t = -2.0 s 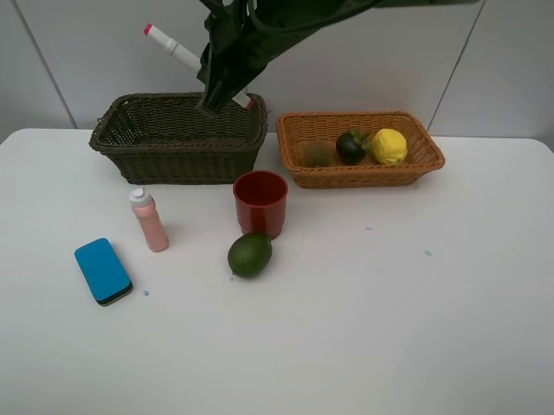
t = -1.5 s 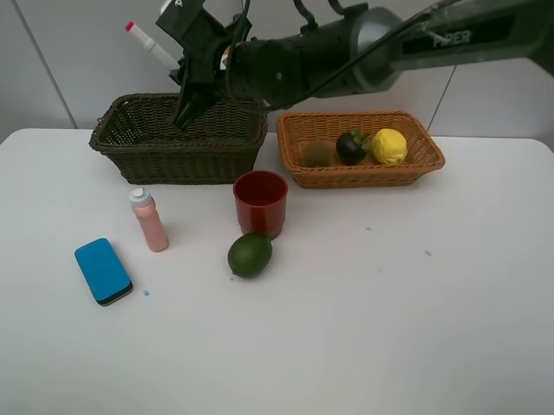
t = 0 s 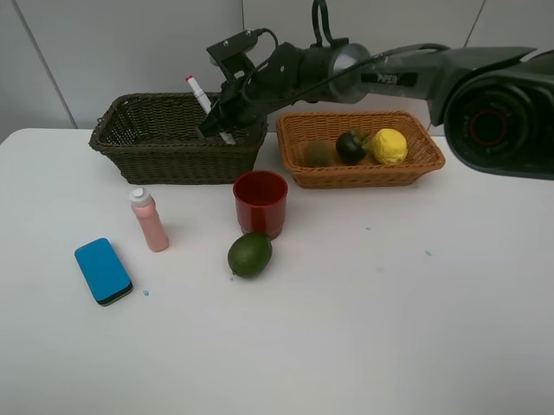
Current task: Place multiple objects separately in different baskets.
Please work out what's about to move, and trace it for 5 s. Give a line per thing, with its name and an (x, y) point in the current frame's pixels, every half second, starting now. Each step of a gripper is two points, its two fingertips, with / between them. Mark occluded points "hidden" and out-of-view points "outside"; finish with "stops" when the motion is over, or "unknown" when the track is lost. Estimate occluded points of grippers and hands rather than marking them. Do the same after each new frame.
white marker with pink cap: (212, 112) (212, 146) stops
right gripper: (201, 136)/(207, 130) (210, 142)/(196, 124) (208, 132)/(194, 112) (219, 124)/(239, 103) (222, 121)/(270, 96) (192, 155)/(240, 114) (201, 212)/(253, 167) (209, 251)/(268, 213) (209, 228)/(285, 233) (204, 254)/(273, 262) (205, 263)/(272, 271)

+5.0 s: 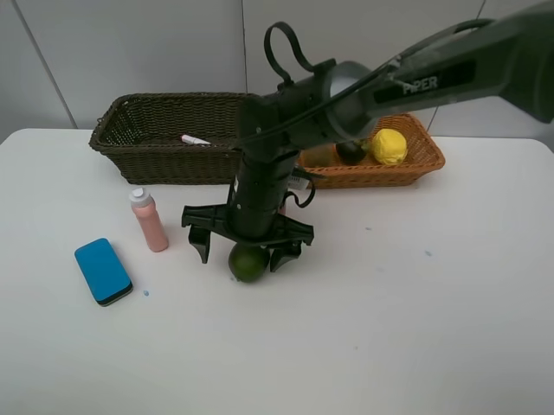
green lime: (249, 260) (250, 261) (252, 260) (243, 261) (243, 261) (248, 259) (281, 205) (332, 142) (373, 102) (373, 129) (369, 141)
right gripper: (204, 263)/(272, 271) (205, 264)/(273, 273) (207, 268)/(274, 276) (219, 270)/(264, 275) (219, 270)/(264, 275) (224, 268)/(270, 272) (255, 214)/(306, 217) (308, 148)/(356, 152) (352, 105)/(393, 109) (358, 130)/(390, 134) (354, 140)/(387, 145)

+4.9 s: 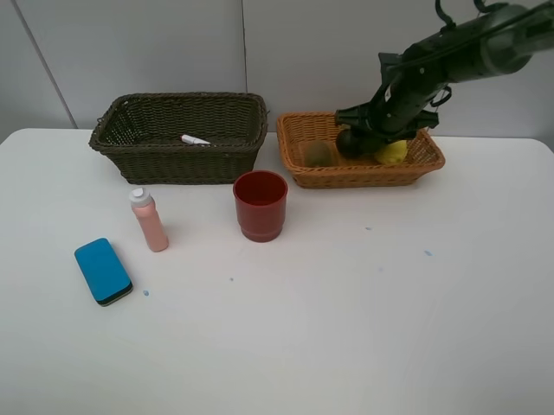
right gripper: (355, 140)/(387, 144) (353, 140)/(388, 145) (355, 124)/(400, 126) (358, 104)/(415, 102) (378, 30)/(460, 22) outside outside outside outside outside outside

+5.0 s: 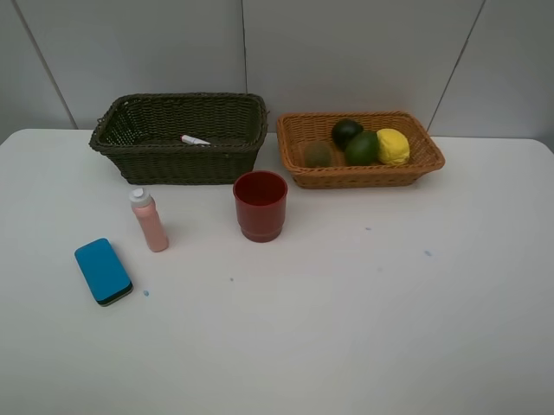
left gripper: outside outside outside outside outside outside outside (16, 242)/(85, 211) (46, 262)/(110, 231) (77, 283)/(134, 252) (81, 292)/(136, 259)

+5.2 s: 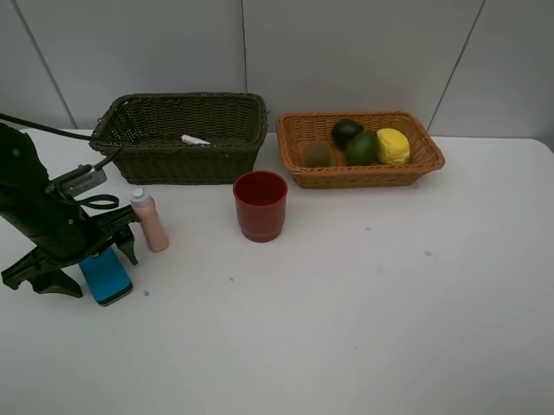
blue board eraser: (104, 271) (104, 270) (100, 236) (96, 201) (90, 127) (85, 16) (106, 48) (127, 81) (148, 113) (153, 130) (158, 147)
left gripper: (81, 297)/(136, 264) (84, 294)/(133, 266) (83, 258)/(128, 232) (82, 223)/(124, 198) (75, 142)/(117, 125) (63, 19)/(108, 16) (90, 55)/(128, 51) (117, 90)/(147, 85) (144, 126)/(167, 120) (140, 120)/(168, 111) (137, 114)/(169, 101)

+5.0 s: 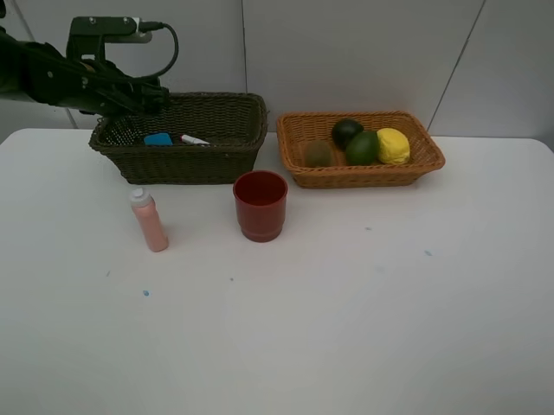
left gripper: (137, 114)/(169, 101) (114, 90)/(125, 80) (98, 111)/(157, 93) (106, 232)/(167, 210) (76, 207)/(139, 192) (99, 182)/(160, 172) (101, 181)/(162, 171) (113, 206)/(169, 197) (125, 223)/(177, 214) (129, 231)/(171, 224) (130, 238)/(160, 233)

